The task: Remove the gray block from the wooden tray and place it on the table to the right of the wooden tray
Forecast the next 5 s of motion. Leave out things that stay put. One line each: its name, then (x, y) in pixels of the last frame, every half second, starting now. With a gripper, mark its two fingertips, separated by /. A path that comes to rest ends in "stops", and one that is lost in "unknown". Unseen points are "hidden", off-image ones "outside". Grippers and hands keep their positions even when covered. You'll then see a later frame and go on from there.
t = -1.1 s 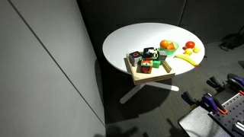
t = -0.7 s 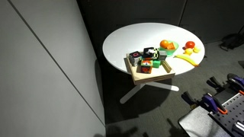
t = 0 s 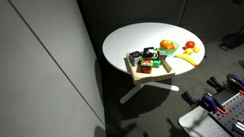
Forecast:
gripper: outside/(239, 4) (229, 3)/(213, 10) (216, 9)/(203, 13) (216, 10)/(203, 13) (213, 17)/(198, 20) (205, 27)/(190, 29) (202, 33)/(187, 35) (202, 34)/(187, 36) (200, 34)/(185, 36) (192, 35)/(178, 36) (185, 40)/(172, 41)

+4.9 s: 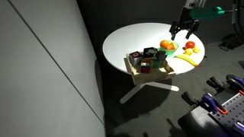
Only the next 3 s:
gripper: (187, 39)/(173, 40) (181, 43)/(168, 44) (175, 47)/(163, 48) (171, 50)/(159, 50) (169, 51)/(158, 52) (168, 52)/(157, 53) (166, 53)/(159, 54)

